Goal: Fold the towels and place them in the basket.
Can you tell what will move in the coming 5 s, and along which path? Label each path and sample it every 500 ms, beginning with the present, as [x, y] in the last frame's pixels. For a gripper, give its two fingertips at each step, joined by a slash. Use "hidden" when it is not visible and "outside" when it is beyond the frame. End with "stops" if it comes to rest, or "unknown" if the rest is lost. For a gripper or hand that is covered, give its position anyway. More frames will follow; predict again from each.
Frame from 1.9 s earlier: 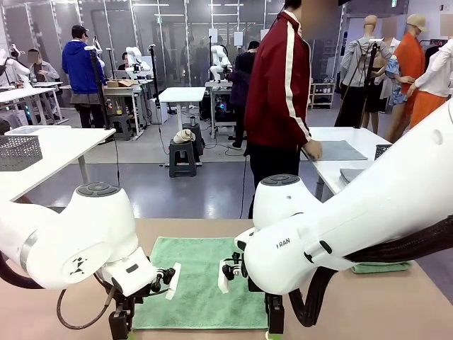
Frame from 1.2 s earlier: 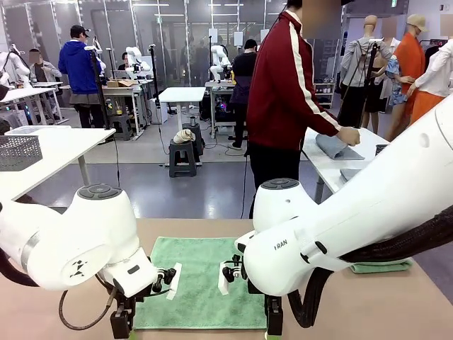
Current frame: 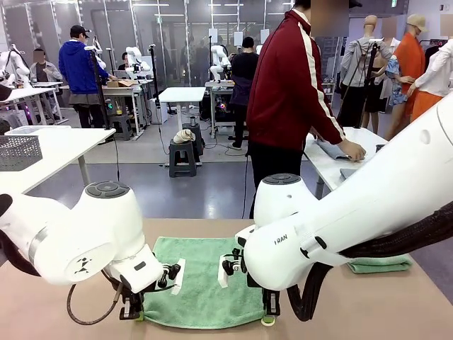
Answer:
green towel: [204, 283] [205, 283] [205, 282] [205, 282] [203, 276] [205, 261] [205, 258] [205, 258] [202, 246] [200, 243] [200, 247]
robot's left gripper: [141, 320]/[141, 317] [144, 315]/[145, 312] [143, 313]/[143, 310] [143, 315]/[143, 312] [142, 294]/[143, 291] [137, 260]/[137, 257] [137, 258]/[138, 255] [137, 258]/[138, 255] [131, 227]/[131, 225] [136, 217]/[137, 216] [143, 224]/[143, 223]
robot's right gripper: [267, 320]/[267, 323] [267, 321]/[267, 324] [267, 317]/[267, 320] [267, 318]/[267, 321] [263, 296]/[264, 298] [264, 265]/[265, 267] [264, 259]/[265, 262] [264, 259]/[265, 262] [261, 235]/[261, 237] [258, 221]/[258, 222] [257, 229]/[258, 230]

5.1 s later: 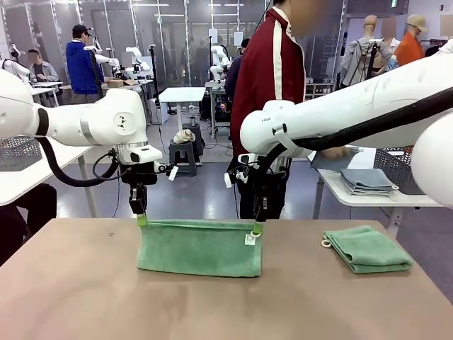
robot's left gripper: [143, 226]/[144, 225] [144, 235]/[146, 232] [138, 229]/[142, 222] [134, 222]/[140, 211] [103, 217]/[111, 203] [92, 222]/[102, 207] [94, 209]/[103, 192] [79, 209]/[89, 196] stops
robot's right gripper: [257, 231]/[257, 233] [256, 238]/[257, 241] [264, 226]/[266, 236] [256, 216]/[257, 228] [256, 205]/[237, 215] [273, 228]/[240, 225] [270, 231]/[236, 226] [271, 229]/[237, 223] [281, 239]/[250, 230] [289, 250]/[262, 242] [274, 254]/[247, 246]

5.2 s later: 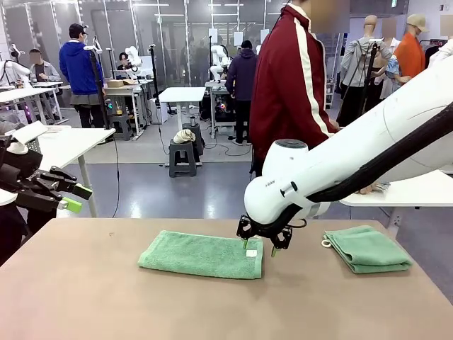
green towel: [204, 255] [204, 255] [204, 255] [204, 255] [205, 256] [215, 256] [222, 256] [217, 254] [207, 254] [199, 252] [194, 252]
robot's right gripper: [272, 256]/[246, 247] [271, 261]/[246, 253] [268, 262]/[248, 257] [261, 263]/[254, 261] [257, 261]/[257, 261] [265, 257]/[263, 256] [277, 250]/[276, 250] [263, 234]/[262, 235] [229, 229]/[228, 229] [201, 232]/[199, 232] [184, 229]/[182, 229]

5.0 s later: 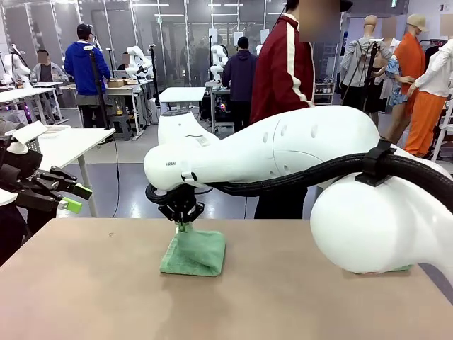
robot's right gripper: [184, 229]/[182, 229] [188, 232]/[178, 230] [185, 236]/[163, 232] [203, 218]/[174, 215] [229, 220]/[200, 216] [228, 219]/[199, 215] [228, 219]/[199, 215] [229, 219]/[199, 216] [234, 233]/[207, 225] [237, 251]/[213, 242] [236, 255]/[212, 245]

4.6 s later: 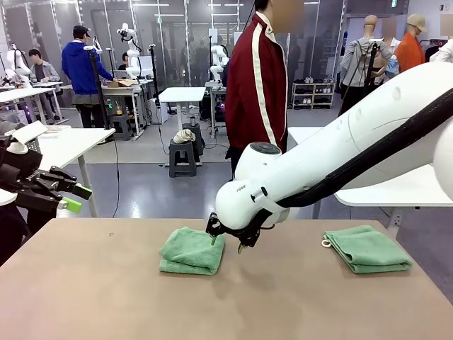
green towel: [193, 251] [193, 251] [193, 251] [192, 251] [192, 251] [192, 251] [199, 251] [235, 248] [275, 241] [319, 230] [341, 224]
robot's right gripper: [238, 252]/[214, 243] [235, 256]/[212, 246] [228, 255]/[210, 248] [218, 252]/[215, 250] [216, 252]/[215, 252] [217, 252]/[215, 251] [214, 252]/[213, 251] [233, 235]/[232, 235] [282, 213]/[280, 214] [323, 203]/[322, 204] [349, 199]/[347, 199]

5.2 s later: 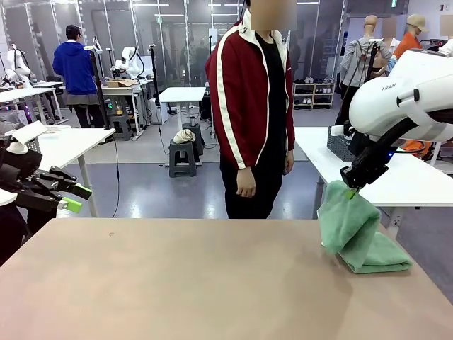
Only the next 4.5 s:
green towel: [348, 222] [348, 221] [349, 222] [354, 229] [359, 232] [367, 238] [370, 241] [371, 242] stops
robot's right gripper: [351, 196]/[350, 196] [351, 196]/[350, 196] [351, 195]/[350, 195] [359, 206]/[358, 206] [369, 209]/[368, 210] [387, 222]/[385, 222] [394, 228]/[385, 229] [401, 215]/[390, 217] [435, 169]/[410, 170] [443, 130]/[408, 126]

